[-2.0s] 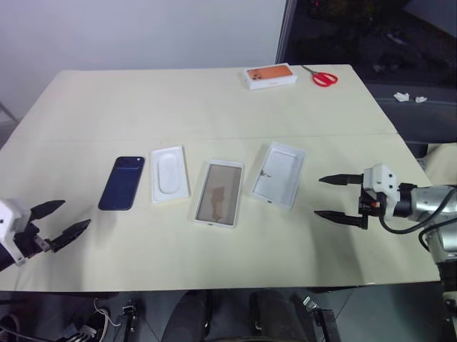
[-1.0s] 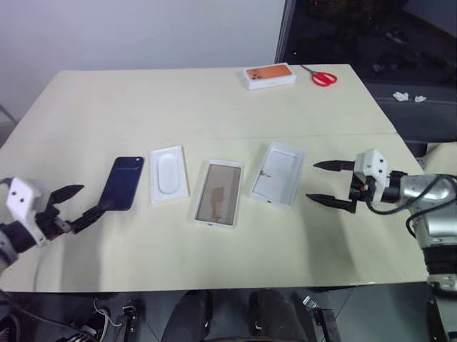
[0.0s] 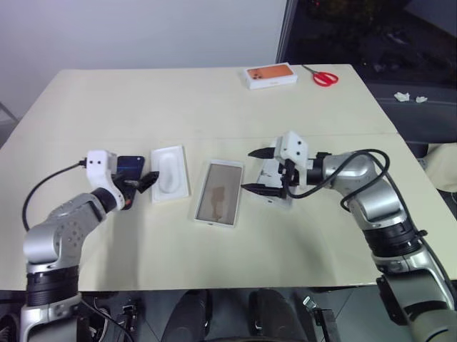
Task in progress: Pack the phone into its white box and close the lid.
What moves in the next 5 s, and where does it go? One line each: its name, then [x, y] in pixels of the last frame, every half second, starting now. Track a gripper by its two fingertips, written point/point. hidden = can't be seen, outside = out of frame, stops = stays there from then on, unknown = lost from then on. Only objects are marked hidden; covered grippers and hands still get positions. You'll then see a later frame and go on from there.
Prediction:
white insert tray: [169, 174] [170, 174] [175, 173] [178, 173] [172, 169] [167, 168] [170, 167] [172, 166] [184, 166] [202, 170] [206, 174]
white box base with brown interior: [219, 193] [219, 193] [219, 193] [219, 193] [219, 193] [219, 193] [218, 191] [211, 183] [207, 176] stops
left gripper: [137, 165]/[159, 172] [171, 172]/[163, 180] [168, 173]/[162, 182] [167, 175]/[163, 180] [160, 173]/[158, 177] [155, 169]/[153, 173] [159, 168]/[157, 172] [161, 167]/[159, 172] [173, 167]/[171, 171] [191, 169]/[188, 174] [192, 166]/[186, 174]
right gripper: [248, 155]/[240, 186] [250, 149]/[241, 179] [252, 146]/[243, 178] [251, 149]/[243, 181] [245, 165]/[241, 197] [221, 191]/[220, 226] [210, 210]/[210, 228] [211, 205]/[210, 214] [213, 178]/[209, 196] [228, 157]/[223, 178] [228, 157]/[222, 178]

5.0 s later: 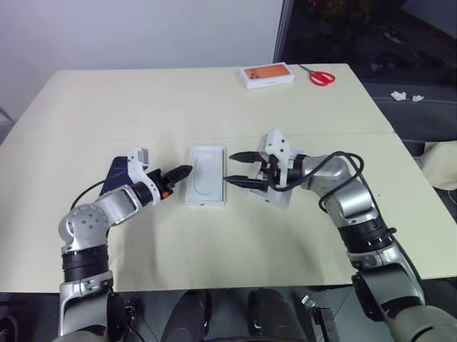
left gripper: [193, 166]/[187, 174] [179, 167]/[175, 175] [180, 170]/[177, 176] [181, 173]/[179, 178] [181, 172]/[179, 177] [164, 170]/[162, 174] [146, 168]/[144, 173] [135, 170]/[134, 175] [111, 172]/[110, 177] [110, 175]/[109, 180] [119, 177]/[118, 181]
right gripper: [228, 157]/[223, 178] [224, 152]/[216, 172] [216, 163]/[211, 176] [207, 175]/[205, 181] [197, 157]/[197, 160] [213, 149]/[213, 151] [203, 158]/[203, 160] [188, 163]/[188, 165] [169, 170]/[169, 172] [161, 176]/[161, 179] [159, 181]/[159, 184]

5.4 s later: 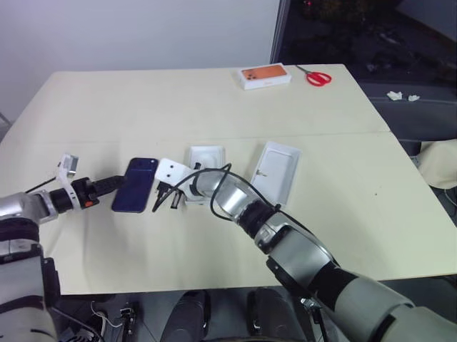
dark blue phone: [135, 185] [149, 187] [152, 187] [152, 186] [148, 183] [146, 186] [145, 187] [140, 187] [133, 187] [134, 181] [131, 178]
left gripper: [126, 177]/[125, 182] [139, 181]/[135, 186] [143, 179]/[138, 186] [151, 182]/[144, 187] [160, 182]/[153, 188] [158, 183]/[152, 189] [153, 187]/[151, 190] [146, 192]/[145, 194] [144, 189]/[142, 192] [145, 182]/[143, 185] [143, 179]/[141, 182]
right gripper: [158, 185]/[158, 188] [160, 185]/[160, 188] [162, 185]/[162, 187] [163, 185]/[163, 187] [162, 185]/[162, 188] [161, 186]/[161, 189] [156, 185]/[156, 187] [137, 174]/[137, 177] [154, 166]/[154, 168] [188, 186]/[188, 189] [193, 190]/[191, 207]

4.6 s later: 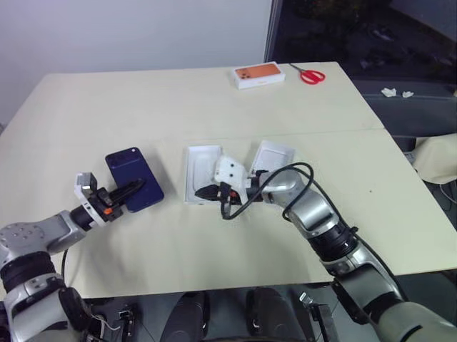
white insert tray: [204, 173] [206, 173] [206, 173] [205, 173] [204, 174] [204, 174] [203, 172] [205, 183] [211, 185] stops
white box base with brown interior: [204, 175] [206, 175] [206, 175] [205, 175] [204, 176] [204, 175] [203, 174] [205, 185] [211, 187] stops
right gripper: [195, 192]/[195, 194] [195, 190]/[192, 207] [201, 191]/[199, 208] [201, 192]/[199, 209] [201, 194]/[200, 206] [201, 194]/[200, 204] [200, 194]/[199, 202] [204, 206]/[203, 214] [210, 203]/[203, 227] [207, 197]/[202, 215] [202, 187]/[201, 193]

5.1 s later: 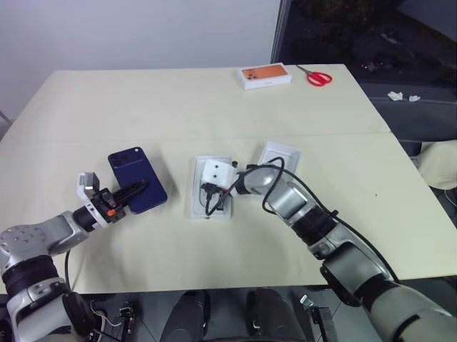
dark blue phone: [137, 180] [137, 181] [137, 181] [139, 182] [142, 184] [146, 186] [147, 187] [149, 190] [154, 192] [163, 195] [171, 197]
white insert tray: [212, 185] [210, 187] [200, 193] [194, 198] [192, 201] [190, 203] stops
white box base with brown interior: [212, 187] [210, 188] [200, 194] [194, 200] [192, 202] [190, 205] stops
left gripper: [149, 181]/[148, 184] [149, 181]/[148, 184] [149, 181]/[148, 184] [151, 183]/[149, 185] [154, 185]/[152, 188] [157, 188]/[155, 190] [158, 189]/[157, 192] [159, 192]/[158, 195] [163, 196]/[162, 199] [171, 199]/[169, 202] [179, 202]/[176, 205]
right gripper: [201, 185]/[201, 189] [199, 190]/[198, 194] [189, 204]/[189, 207] [191, 206]/[191, 209] [203, 199]/[203, 202] [215, 191]/[215, 194] [211, 189]/[211, 192] [211, 188]/[211, 191] [219, 178]/[217, 191] [222, 173]/[218, 197] [226, 168]/[220, 204]

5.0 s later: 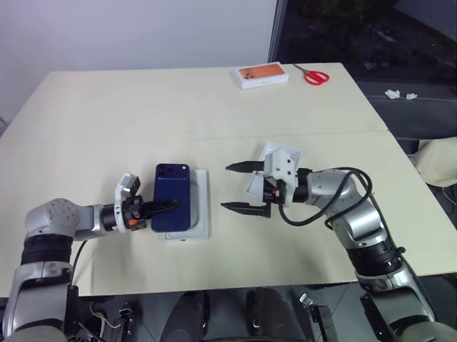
dark blue phone: [171, 197] [178, 198] [179, 197] [184, 197] [193, 197] [194, 199] [193, 201] [193, 201] [202, 199] [217, 197] [228, 196]
white insert tray: [186, 204] [189, 202] [186, 200] [189, 200] [193, 200] [194, 200] [194, 200] [193, 200] [203, 199] [218, 196] [228, 195]
white box base with brown interior: [186, 205] [189, 203] [186, 202] [189, 201] [193, 201] [194, 201] [194, 202] [193, 202] [203, 200] [218, 198] [228, 197]
left gripper: [179, 202]/[176, 205] [185, 200]/[181, 205] [190, 191]/[179, 201] [187, 193]/[178, 203] [185, 197]/[177, 207] [178, 199]/[172, 206] [171, 185]/[167, 189] [166, 181]/[163, 184] [175, 186]/[173, 189] [195, 188]/[194, 191] [207, 188]/[206, 191]
right gripper: [226, 168]/[220, 204] [224, 167]/[218, 204] [222, 167]/[216, 203] [220, 167]/[215, 203] [218, 166]/[213, 202] [218, 166]/[212, 202] [211, 171]/[209, 192] [214, 184]/[213, 189] [225, 188]/[225, 190] [237, 186]/[237, 188] [245, 185]/[245, 187]

